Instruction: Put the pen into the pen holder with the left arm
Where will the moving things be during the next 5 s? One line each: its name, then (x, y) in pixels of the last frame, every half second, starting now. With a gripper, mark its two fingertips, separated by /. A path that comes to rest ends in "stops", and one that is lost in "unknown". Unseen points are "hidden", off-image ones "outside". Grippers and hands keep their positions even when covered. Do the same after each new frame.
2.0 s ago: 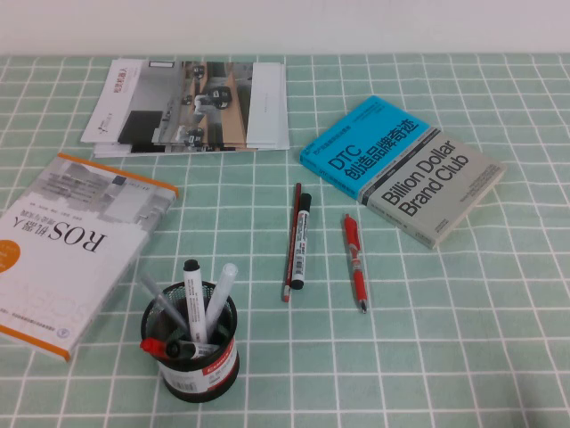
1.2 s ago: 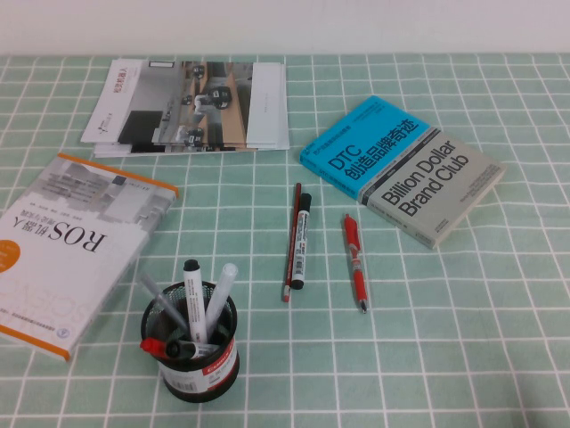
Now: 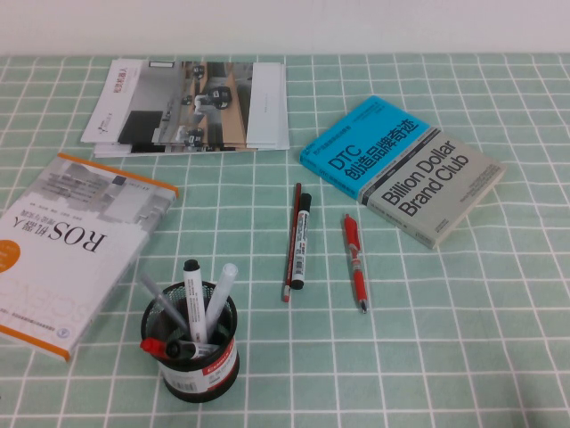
red pencil with eraser: (292, 243) (292, 243) (292, 243) (292, 243) (292, 243) (292, 243) (292, 243) (292, 244) (292, 246) (296, 170) (271, 111)
white marker with black cap: (301, 241) (301, 241) (301, 241) (301, 241) (301, 241) (301, 241) (304, 241) (308, 242) (313, 242) (307, 240) (304, 240)
black robot gripper: outside outside outside outside (269, 193)/(258, 194) (280, 217)/(264, 216) (294, 235)/(270, 233) (298, 239)/(277, 237) (298, 242)/(288, 241) (305, 153)/(297, 147) (281, 95)/(271, 86)

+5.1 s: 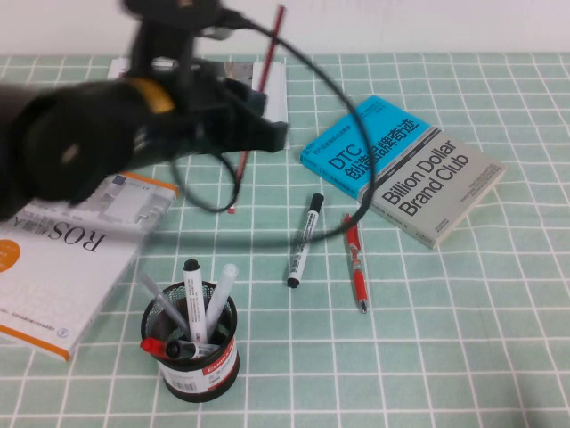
red pencil with eraser: (256, 110) (179, 136) (147, 193) (185, 226) (210, 240) (214, 257) (217, 278) (223, 301) (223, 319) (221, 327) (221, 327)
black robot gripper: (265, 99)/(256, 92) (186, 139)/(176, 131) (155, 199)/(143, 190) (193, 232)/(181, 221) (215, 242)/(205, 232) (219, 255)/(209, 246) (217, 256)/(202, 245) (213, 250)/(191, 234) (165, 251)/(151, 241) (117, 279)/(104, 270) outside

